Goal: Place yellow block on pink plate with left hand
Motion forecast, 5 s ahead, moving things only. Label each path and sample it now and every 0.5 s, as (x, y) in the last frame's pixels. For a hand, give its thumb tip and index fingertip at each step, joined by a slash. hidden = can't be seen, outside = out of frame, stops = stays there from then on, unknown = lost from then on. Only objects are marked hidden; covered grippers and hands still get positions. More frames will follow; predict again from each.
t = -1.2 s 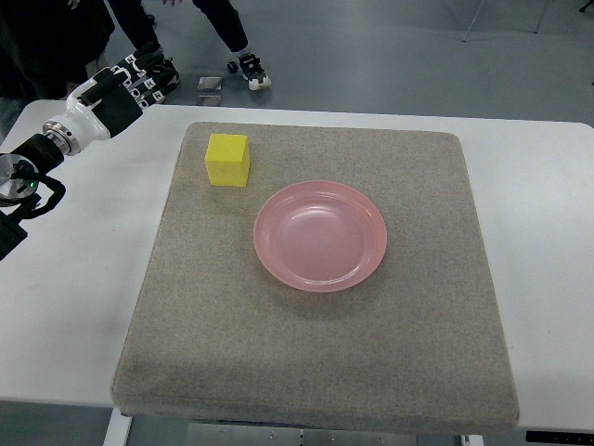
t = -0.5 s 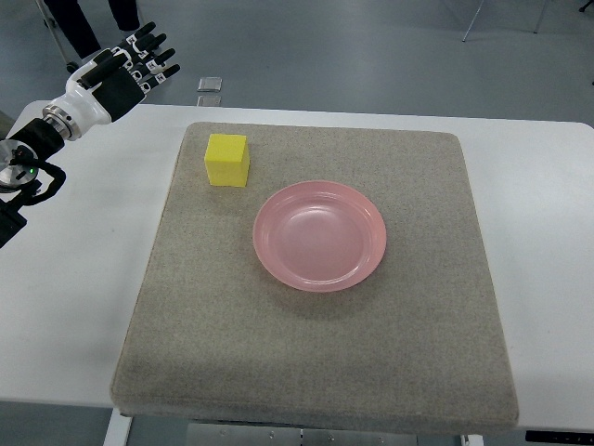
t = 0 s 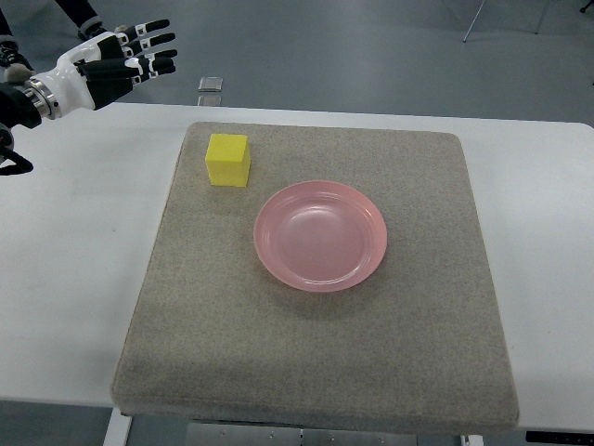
yellow block: (227, 160) (227, 160) (227, 160) (227, 160) (226, 158) (241, 158) (276, 173) (300, 200) (321, 222) stops
white and black robot hand: (173, 66)/(168, 22) (191, 105)/(200, 57) (209, 143)/(232, 91) (227, 181)/(263, 125) (226, 180)/(254, 143) (242, 177)/(265, 152) (273, 193)/(305, 166) (295, 219)/(336, 189) (313, 241)/(365, 203) (301, 202)/(342, 135) (267, 121)/(267, 57)

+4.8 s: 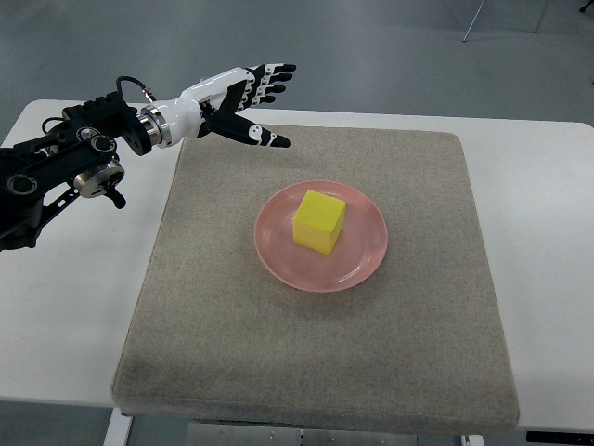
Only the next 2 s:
white and black robot hand: (289, 143)/(295, 67) (236, 89)/(225, 43) (223, 91)/(219, 55) (211, 93)/(212, 67) (204, 94)/(208, 74)

